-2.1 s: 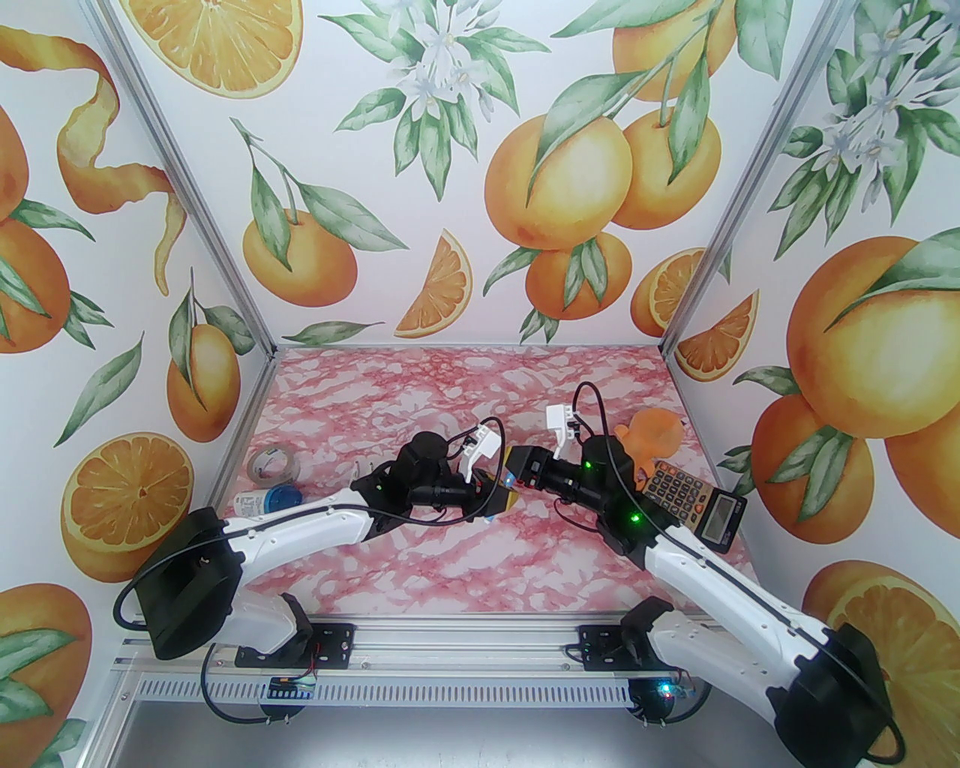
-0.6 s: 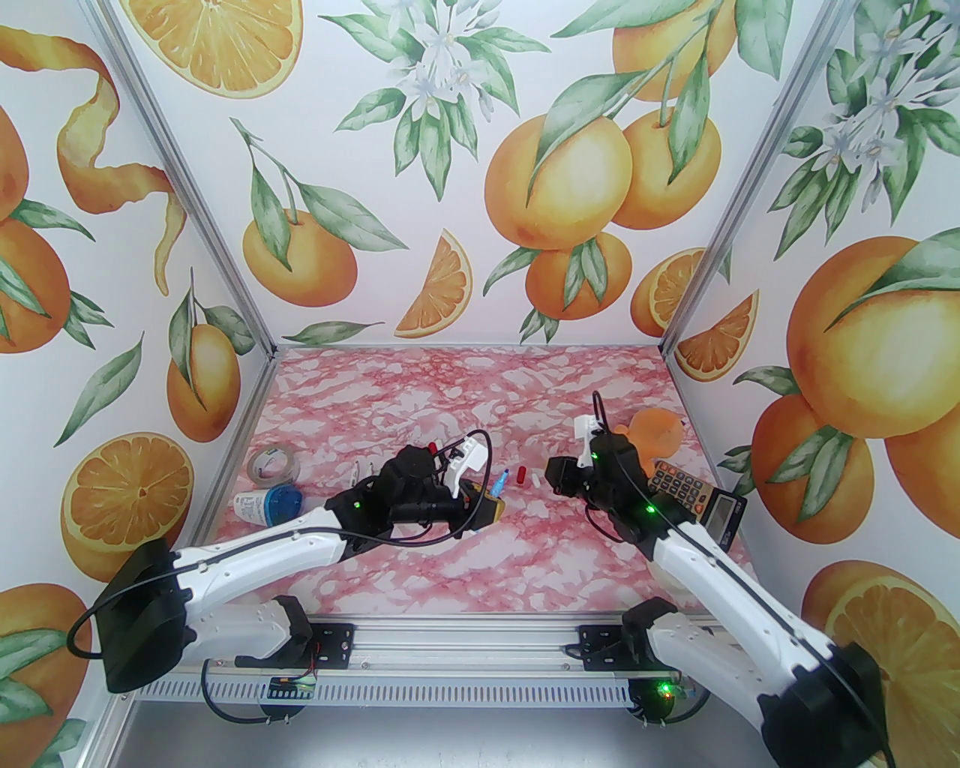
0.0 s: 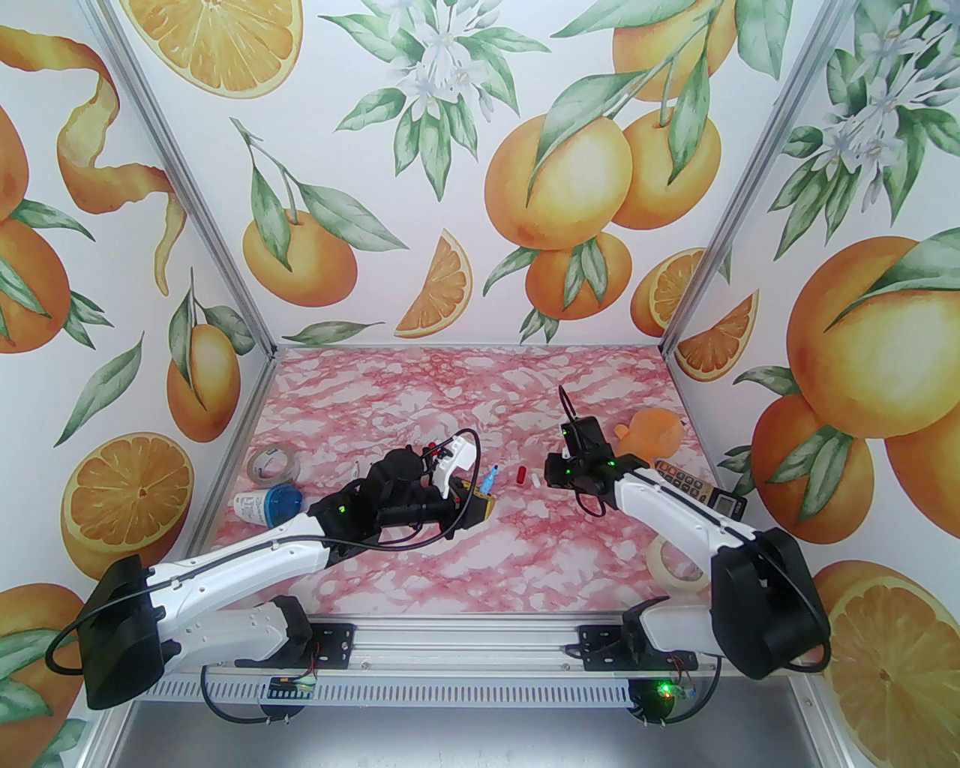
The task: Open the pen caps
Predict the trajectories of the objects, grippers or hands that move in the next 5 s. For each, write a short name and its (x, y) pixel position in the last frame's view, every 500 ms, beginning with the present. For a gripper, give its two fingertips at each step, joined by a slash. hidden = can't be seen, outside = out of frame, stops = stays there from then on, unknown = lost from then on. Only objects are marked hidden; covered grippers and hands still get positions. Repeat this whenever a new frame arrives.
blue pen: (485, 491) (486, 493) (487, 496) (487, 497) (486, 497) (486, 497) (459, 491) (414, 482) hidden hidden (391, 494)
left gripper: (490, 510)/(489, 498) (491, 512)/(490, 500) (492, 514)/(490, 502) (492, 514)/(490, 503) (491, 514)/(489, 503) (490, 514)/(489, 503) (465, 507)/(461, 497) (417, 504)/(410, 500) (398, 507)/(389, 505) stops
right gripper: (547, 475)/(554, 480) (549, 475)/(555, 479) (550, 474)/(556, 478) (550, 473)/(557, 477) (548, 472)/(558, 477) (547, 471)/(559, 477) (546, 465)/(555, 475) (497, 486)/(502, 500) (447, 520)/(456, 537) stops

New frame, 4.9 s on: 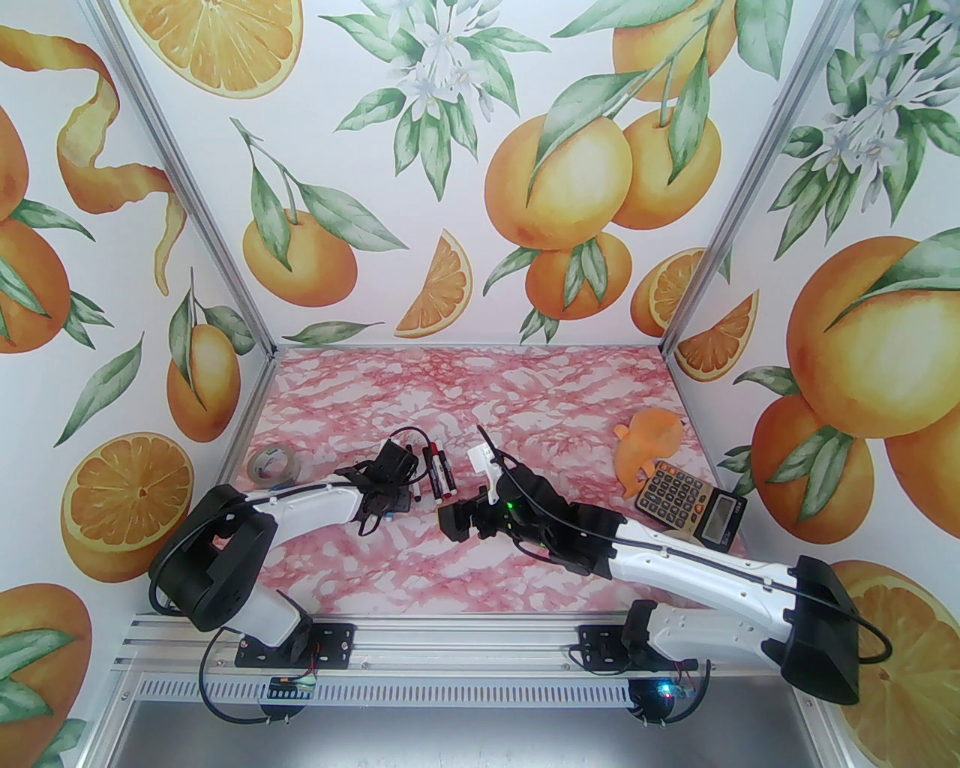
black and white marker: (414, 474) (414, 474) (414, 474) (414, 474) (414, 474) (414, 474) (418, 463) (460, 474) (481, 482) (486, 486) (491, 488)
black marker cap: (410, 452) hidden hidden hidden hidden hidden (426, 438) (470, 448) (491, 455) (496, 459) (501, 461)
left gripper: (398, 503)/(389, 503) (403, 497)/(391, 496) (408, 491)/(393, 490) (415, 486)/(398, 485) (425, 483)/(406, 483) (418, 483)/(410, 483) (422, 478)/(413, 474) (458, 490)/(454, 482) (477, 499)/(475, 487) (482, 502)/(481, 490) (487, 505)/(485, 493)
right gripper: (441, 517)/(450, 536) (441, 517)/(450, 536) (441, 517)/(450, 536) (444, 517)/(453, 535) (451, 516)/(461, 534) (451, 516)/(461, 534) (477, 486)/(483, 503) (492, 462)/(493, 479) (495, 449)/(494, 466) stops

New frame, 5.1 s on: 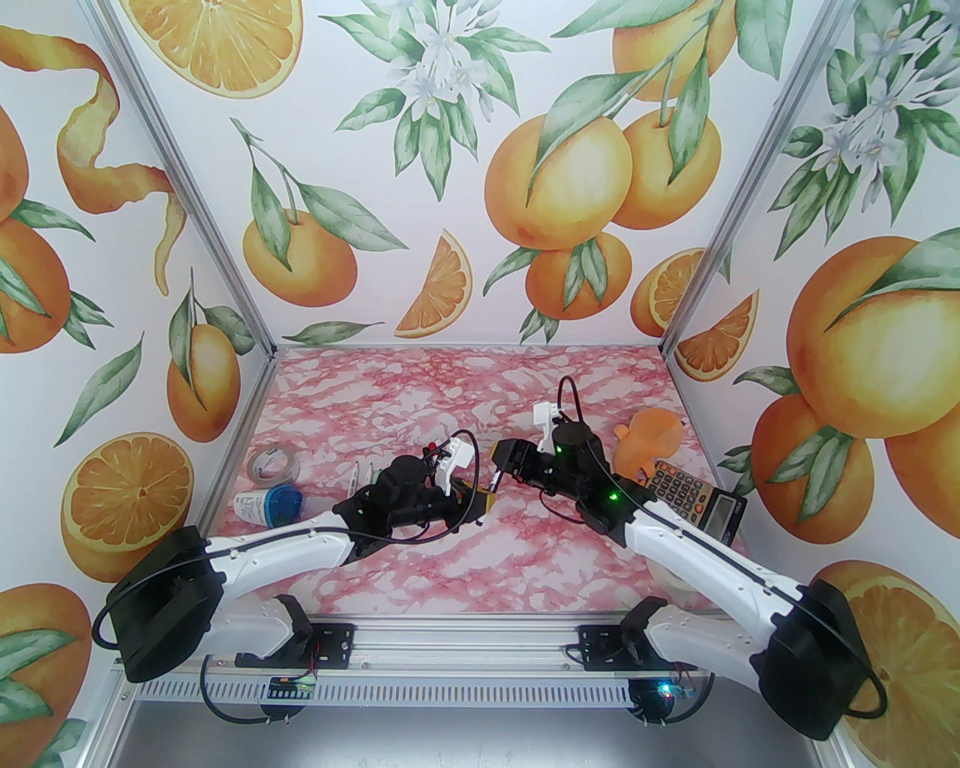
black and white marker: (492, 489) (494, 490) (497, 490) (498, 491) (498, 491) (499, 491) (499, 490) (504, 489) (511, 485) (514, 483) (518, 480)
black marker cap: (502, 462) (504, 463) (506, 464) (507, 465) (509, 465) (511, 465) (512, 464) (518, 462) (525, 458) (530, 456) (533, 453)
left gripper: (487, 505)/(486, 494) (490, 506)/(488, 494) (492, 507)/(491, 495) (494, 507)/(492, 495) (494, 507)/(492, 495) (497, 509)/(495, 496) (499, 509)/(497, 497) (504, 510)/(501, 498) (511, 506)/(508, 494) (514, 504)/(511, 491) (518, 500)/(514, 486)
right gripper: (497, 450)/(497, 466) (497, 451)/(498, 467) (498, 452)/(500, 468) (498, 453)/(501, 468) (499, 455)/(503, 468) (499, 455)/(505, 467) (500, 454)/(506, 466) (507, 452)/(512, 464) (515, 448)/(519, 460) (519, 446)/(523, 457) (522, 441)/(526, 455)

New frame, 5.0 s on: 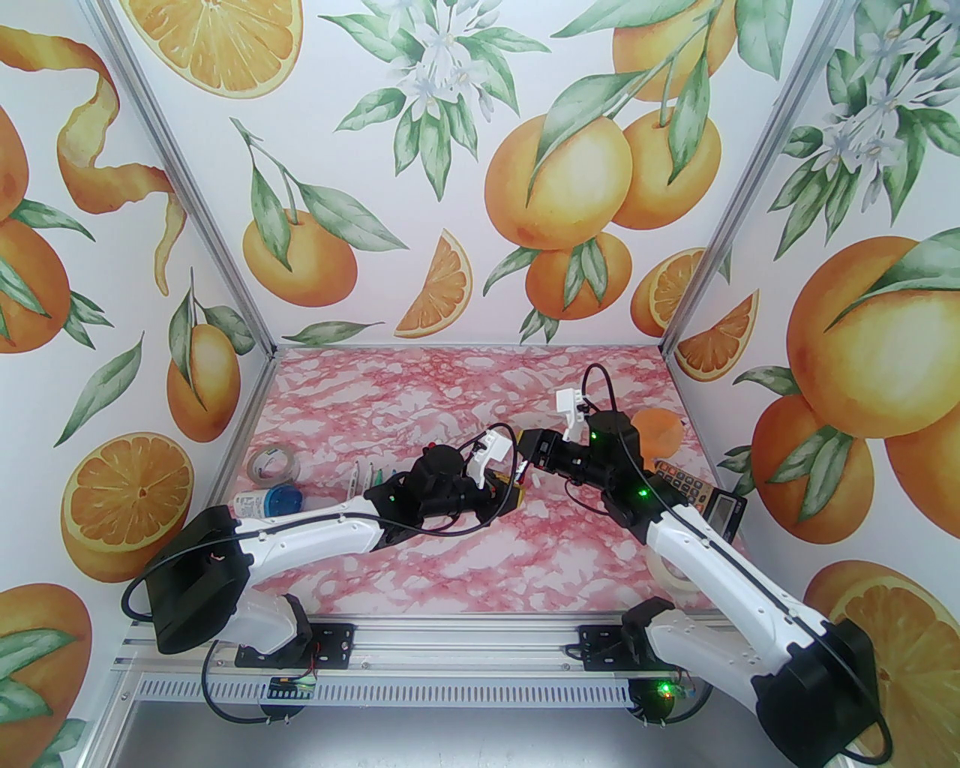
black and white marker: (518, 480) (521, 478) (519, 488) (518, 498) (514, 503) (496, 490) (488, 488) (463, 479) (446, 478) stops
left gripper: (518, 500)/(514, 486) (521, 498)/(516, 485) (518, 508)/(513, 495) (516, 518)/(511, 505) (511, 524)/(505, 511) (497, 511)/(489, 499) (490, 510)/(482, 498) (466, 500)/(457, 489) (450, 500)/(439, 489) stops
right gripper: (522, 441)/(526, 455) (525, 440)/(531, 453) (537, 428)/(543, 440) (550, 416)/(555, 427) (560, 413)/(564, 424) (561, 448)/(567, 457) (559, 468)/(565, 475) (544, 501)/(550, 507) (522, 523)/(530, 528) (516, 518)/(523, 522) (512, 515)/(522, 520)

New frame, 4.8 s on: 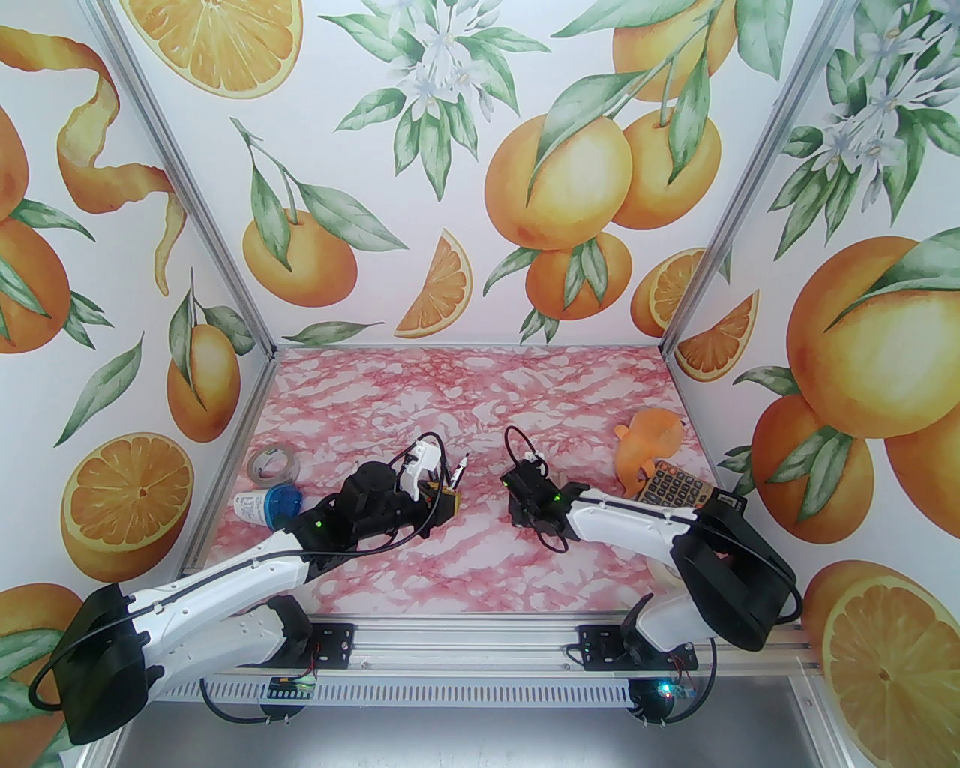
black and white marker: (451, 483) (451, 483) (450, 482) (418, 483) (409, 489) (402, 495) (402, 495) (402, 495) (402, 495) (402, 495) hidden
left gripper: (454, 504)/(446, 494) (454, 504)/(446, 494) (453, 503)/(444, 492) (425, 511)/(415, 504) (416, 510)/(407, 505) (408, 505)/(399, 504) (408, 503)/(398, 503) (409, 503)/(397, 503) (410, 503)/(396, 503) (411, 503)/(394, 503) (418, 504)/(401, 501)
right gripper: (513, 516)/(521, 519) (510, 513)/(523, 520) (507, 508)/(519, 517) (504, 505)/(514, 519) (488, 515)/(497, 531) (474, 522)/(483, 540) (470, 522)/(479, 540) (469, 521)/(478, 539) (472, 519)/(481, 537) (474, 517)/(483, 536) (487, 517)/(497, 534)

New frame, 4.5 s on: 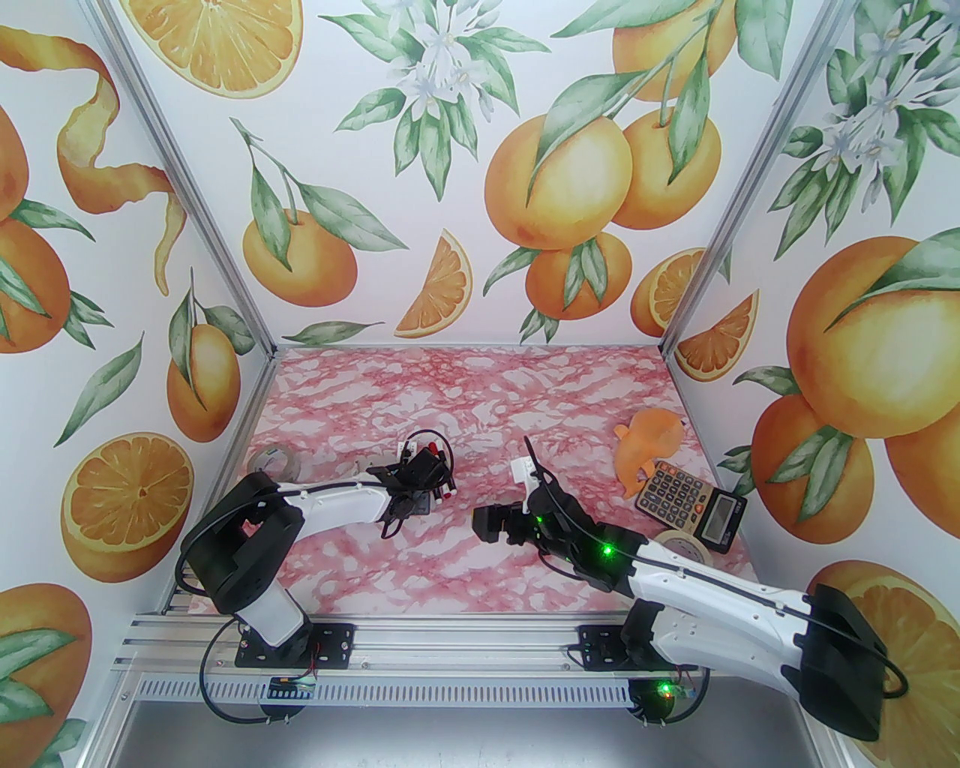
left gripper: (411, 503)/(394, 503) (418, 504)/(401, 501) (425, 506)/(407, 500) (430, 506)/(412, 499) (431, 505)/(413, 498) (433, 503)/(415, 497) (431, 505)/(413, 500) (434, 499)/(415, 496) (437, 491)/(418, 489) stops
right gripper: (474, 517)/(483, 536) (487, 517)/(497, 534) (499, 517)/(511, 533) (507, 518)/(519, 532) (507, 520)/(520, 532) (507, 521)/(521, 531) (506, 519)/(520, 529) (506, 511)/(519, 525) stops

